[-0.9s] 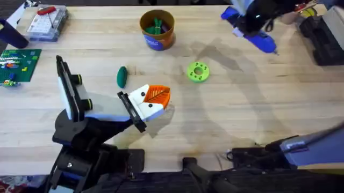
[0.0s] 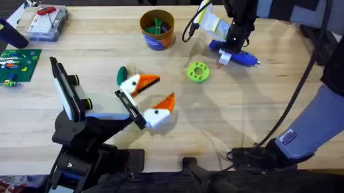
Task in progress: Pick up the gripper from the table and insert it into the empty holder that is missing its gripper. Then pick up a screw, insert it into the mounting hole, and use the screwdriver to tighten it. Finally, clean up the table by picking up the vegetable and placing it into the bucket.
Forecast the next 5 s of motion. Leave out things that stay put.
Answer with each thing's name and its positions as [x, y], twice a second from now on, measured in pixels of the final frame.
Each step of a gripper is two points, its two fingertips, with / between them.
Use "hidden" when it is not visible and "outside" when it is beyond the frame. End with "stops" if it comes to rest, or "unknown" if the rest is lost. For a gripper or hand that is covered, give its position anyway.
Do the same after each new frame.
left gripper: [160, 78]/[174, 93] [127, 61]/[155, 72] [101, 55]/[135, 61] [82, 68]/[115, 66] [100, 78]/[131, 77] [102, 81]/[133, 78] [102, 81]/[133, 78] [101, 80]/[132, 77] [98, 76]/[128, 74] [96, 70]/[125, 68] [95, 66]/[124, 65]
right gripper: [226, 56]/[233, 46] [243, 29]/[265, 20] [257, 21]/[289, 13] [265, 40]/[298, 34] [259, 49]/[292, 45] [259, 49]/[292, 45] [259, 49]/[292, 45] [258, 49]/[292, 45] [258, 53]/[292, 51] [257, 58]/[291, 57] [256, 58]/[289, 58]

